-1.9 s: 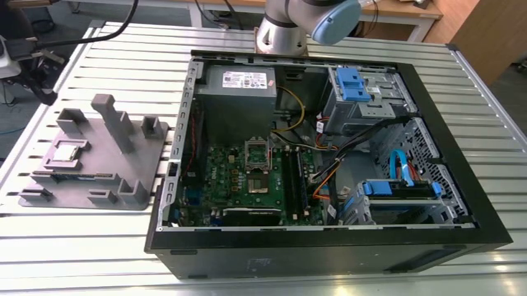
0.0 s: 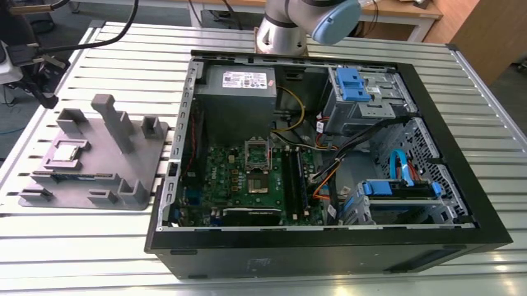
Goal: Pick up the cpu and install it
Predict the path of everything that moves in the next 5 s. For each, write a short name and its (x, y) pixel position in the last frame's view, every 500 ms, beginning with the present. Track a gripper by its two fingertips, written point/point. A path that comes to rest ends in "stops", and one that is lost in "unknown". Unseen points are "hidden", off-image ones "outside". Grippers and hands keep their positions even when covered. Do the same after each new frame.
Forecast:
gripper: (55, 113)/(55, 113) (54, 118)/(53, 118) (53, 125)/(53, 125) (54, 132)/(54, 132) (55, 138)/(55, 138) (57, 143)/(56, 143) (58, 146)/(58, 146) stops

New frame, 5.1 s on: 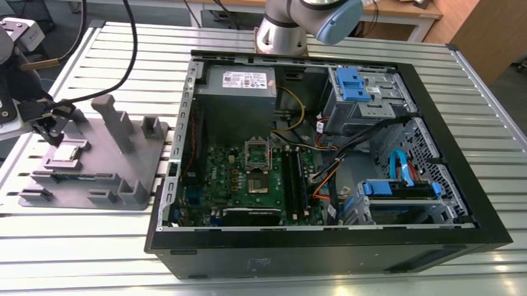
gripper: (61, 150)/(61, 150) (63, 153)/(63, 153) (65, 155)/(65, 155) (67, 156)/(66, 156) (66, 155)/(66, 155) (65, 157)/(64, 156) (66, 159)/(66, 159) stops

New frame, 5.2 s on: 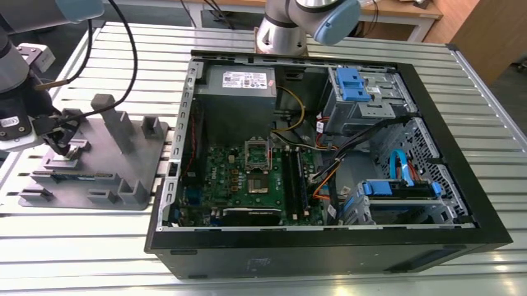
gripper: (69, 160)/(68, 160) (69, 160)/(69, 160) (69, 160)/(68, 160) (69, 160)/(68, 160) (71, 161)/(66, 160) (76, 161)/(61, 160) (80, 161)/(55, 159) (82, 161)/(53, 159) stops

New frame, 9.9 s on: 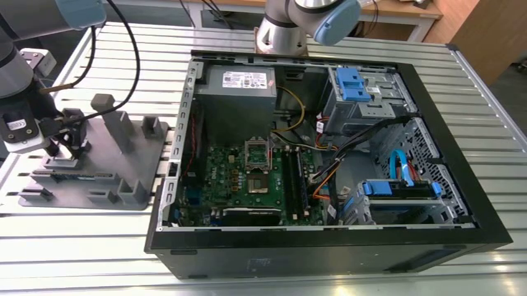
silver CPU chip: (66, 153) (65, 152) (64, 151) (61, 148) (60, 147) (60, 147) (60, 147) (60, 147) (59, 146) stops
gripper: (81, 162)/(61, 161) (81, 162)/(61, 161) (80, 160)/(60, 160) (77, 157)/(57, 157) (76, 156)/(56, 156) (76, 156)/(55, 155) (76, 156)/(55, 155) (76, 155)/(55, 155) (75, 155)/(55, 155) (75, 155)/(54, 154) (73, 152)/(52, 152)

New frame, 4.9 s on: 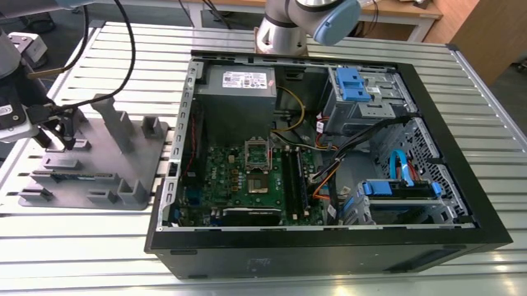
silver CPU chip: (58, 144) (54, 140) (51, 136) (49, 133) (47, 132) (46, 131) (45, 130) (44, 128) (43, 127) stops
gripper: (74, 153)/(52, 153) (70, 150)/(49, 149) (67, 146)/(45, 145) (64, 143)/(42, 142) (64, 142)/(42, 141) (63, 142)/(41, 141) (62, 141)/(40, 140) (61, 139)/(38, 138) (60, 138)/(37, 137) stops

